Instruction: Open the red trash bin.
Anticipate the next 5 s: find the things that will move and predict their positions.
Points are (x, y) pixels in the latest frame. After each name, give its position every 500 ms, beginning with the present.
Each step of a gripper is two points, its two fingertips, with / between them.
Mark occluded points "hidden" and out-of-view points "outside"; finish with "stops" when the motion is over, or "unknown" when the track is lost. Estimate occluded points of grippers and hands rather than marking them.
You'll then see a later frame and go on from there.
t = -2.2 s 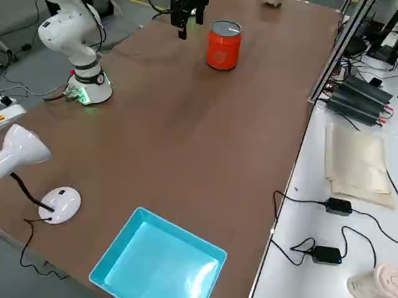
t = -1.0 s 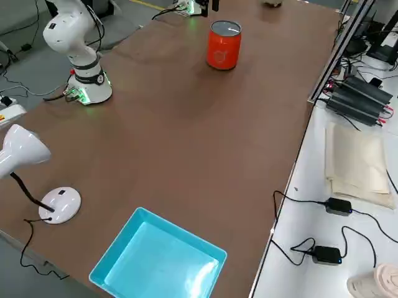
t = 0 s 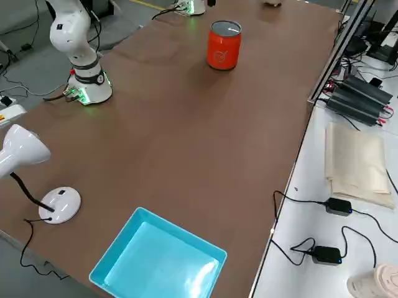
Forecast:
black robot gripper: (211, 6)/(231, 0) (210, 8)/(235, 10) (210, 10)/(238, 17) (210, 12)/(237, 17) (209, 14)/(236, 19) (209, 14)/(235, 21) (209, 15)/(235, 21) (210, 17)/(235, 22) (212, 20)/(235, 22) (215, 22)/(235, 22) (217, 25)/(235, 22)

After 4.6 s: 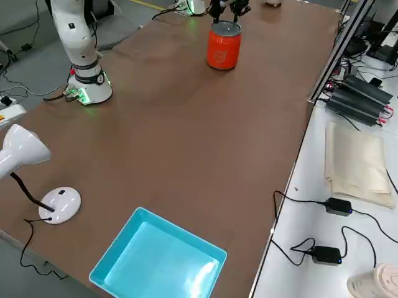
grey lid of red trash bin: (226, 28) (226, 28) (226, 28) (226, 28) (226, 28) (226, 29) (226, 27) (228, 23) (229, 19) stops
black robot gripper: (215, 23)/(235, 22) (217, 26)/(235, 22) (219, 28)/(235, 22) (220, 30)/(235, 23) (220, 32)/(235, 23) (221, 33)/(235, 23) (223, 31)/(237, 21) (226, 25)/(239, 18) (229, 18)/(241, 14) (236, 14)/(253, 6) (231, 23)/(239, 14)

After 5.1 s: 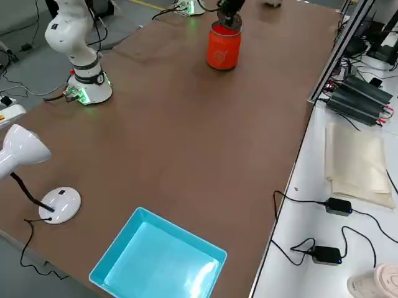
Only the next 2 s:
black robot gripper: (229, 25)/(235, 17) (211, 33)/(221, 22) (194, 40)/(207, 28) (189, 38)/(204, 25) (185, 36)/(201, 21)

